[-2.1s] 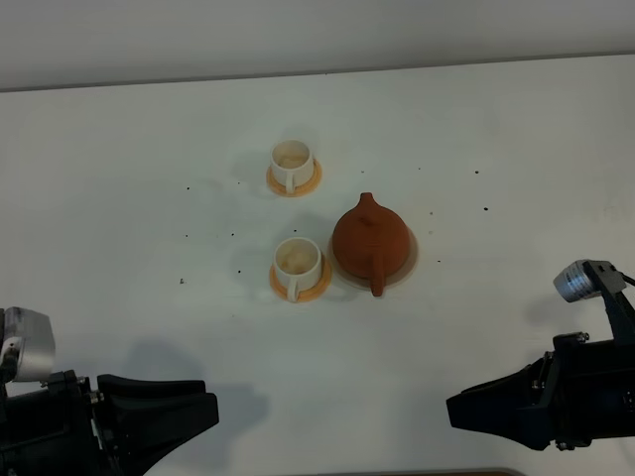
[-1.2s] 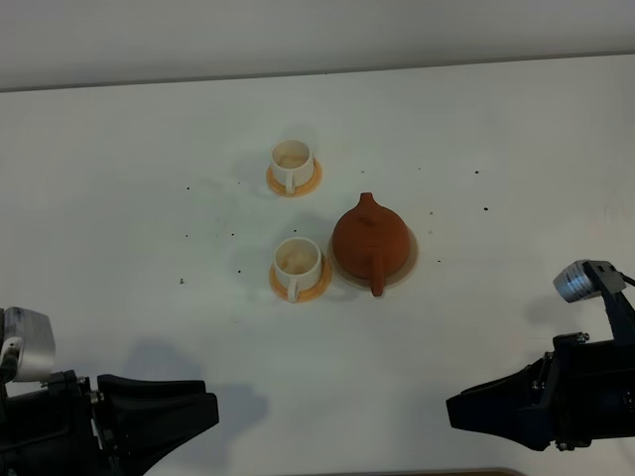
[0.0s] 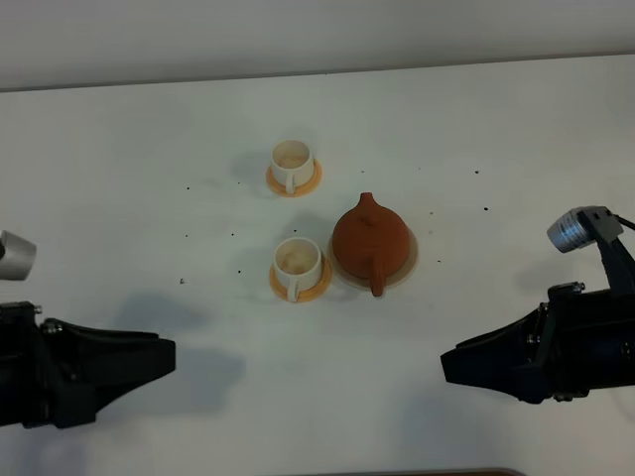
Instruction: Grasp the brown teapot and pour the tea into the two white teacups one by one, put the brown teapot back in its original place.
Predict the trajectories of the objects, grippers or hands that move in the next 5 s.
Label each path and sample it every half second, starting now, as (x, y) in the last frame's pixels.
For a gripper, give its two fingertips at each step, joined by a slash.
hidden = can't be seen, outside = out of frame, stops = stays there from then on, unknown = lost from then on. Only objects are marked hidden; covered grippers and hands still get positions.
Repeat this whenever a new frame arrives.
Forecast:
right gripper: (443, 370)/(455, 354) (448, 336)/(460, 320) (449, 334)/(462, 318) (449, 319)/(461, 304) (447, 286)/(455, 275) (440, 251)/(449, 243) (417, 205)/(441, 200) (395, 219)/(427, 215) (376, 241)/(412, 236) (360, 262)/(398, 255) (359, 280)/(396, 271)

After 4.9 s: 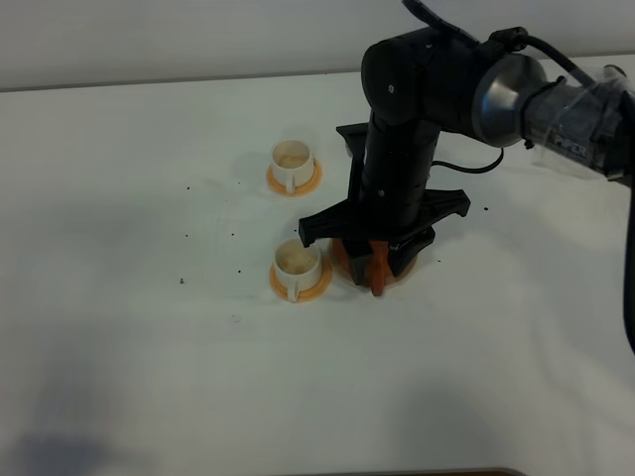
brown clay teapot: (371, 243) (371, 243) (371, 243) (371, 243) (371, 242) (372, 241) (372, 227) (355, 162) (337, 129) (340, 134) (344, 140)
right gripper: (359, 283)/(396, 274) (357, 265)/(394, 256) (360, 273)/(395, 264) (364, 282)/(398, 273) (370, 283)/(399, 275) (378, 279)/(396, 274) (382, 264)/(397, 259) (377, 200)/(390, 193) (366, 164)/(378, 155) (372, 159)/(381, 149) (380, 155)/(385, 144)

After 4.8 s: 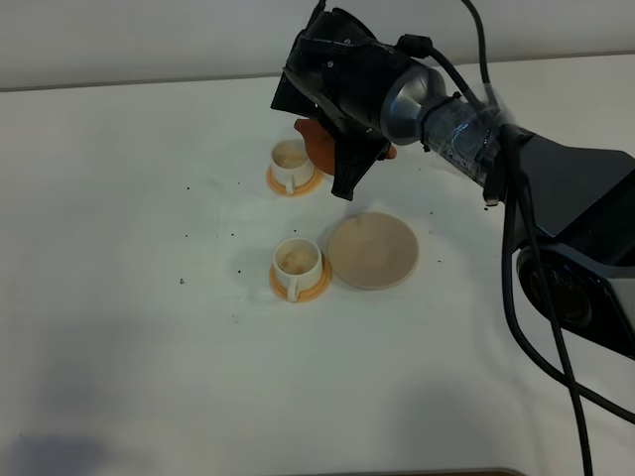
brown clay teapot: (343, 141) (344, 137) (341, 132) hidden hidden (339, 119) (339, 117) (339, 114) (337, 114) (337, 110) (337, 106)
right gripper: (378, 158)/(384, 147) (382, 149)/(385, 138) (381, 134)/(382, 123) (379, 122)/(377, 111) (378, 113)/(375, 102) (381, 110)/(377, 99) (383, 105)/(378, 94) (384, 101)/(379, 89) (382, 96)/(377, 85) (382, 88)/(376, 76) (383, 82)/(376, 70)

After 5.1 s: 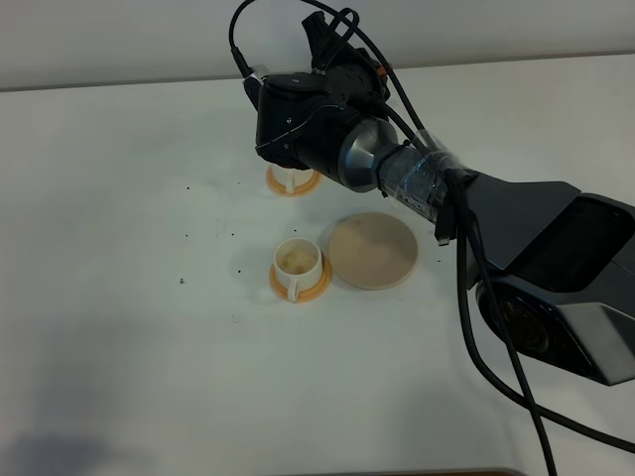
brown clay teapot: (337, 106) (337, 102) (337, 102) (337, 102) (337, 103) (337, 111) (328, 109) (310, 87) (312, 79) (327, 112) (345, 157)
right gripper: (383, 81)/(376, 69) (382, 75)/(374, 64) (382, 74)/(374, 63) (382, 74)/(374, 64) (382, 76)/(375, 65) (381, 91)/(375, 80) (371, 102)/(368, 91) (348, 96)/(351, 85) (344, 108)/(352, 98) (354, 143)/(365, 133) (370, 185)/(381, 176)

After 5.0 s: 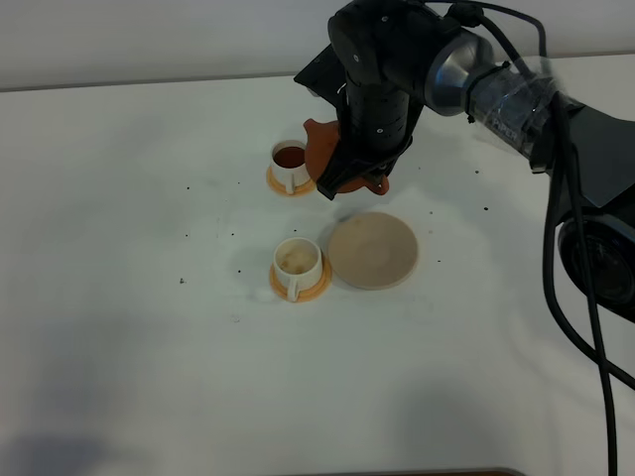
brown clay teapot: (345, 157) (350, 164) (357, 138) (357, 183) (357, 228) hidden hidden (354, 240) (351, 238) (348, 234) (345, 227)
right gripper: (370, 185)/(381, 176) (376, 191)/(387, 181) (387, 172)/(399, 162) (391, 208)/(399, 197) (394, 245)/(400, 232) (402, 246)/(402, 234) (402, 235)/(400, 222) (403, 230)/(399, 216) (397, 225)/(391, 211) (393, 216)/(385, 203) (389, 205)/(380, 193)

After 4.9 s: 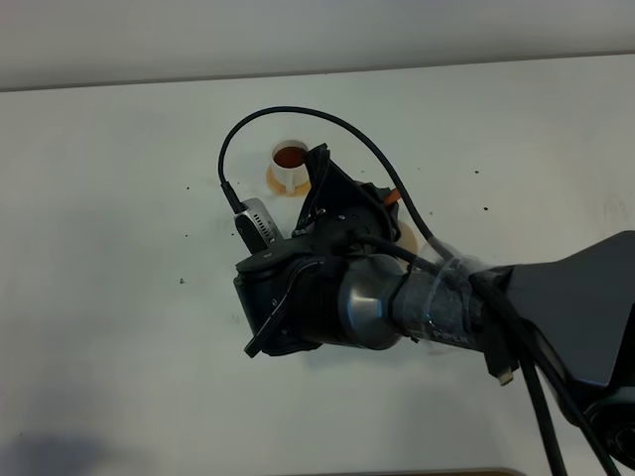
brown clay teapot: (345, 229) (343, 217) (341, 212) (339, 206) (337, 202) (335, 199) (335, 197) stops
right gripper: (390, 207)/(381, 195) (385, 194)/(375, 183) (382, 187)/(371, 176) (379, 179)/(368, 169) (376, 173)/(364, 163) (373, 168)/(361, 160) (371, 166)/(359, 157) (370, 165)/(358, 156) stops

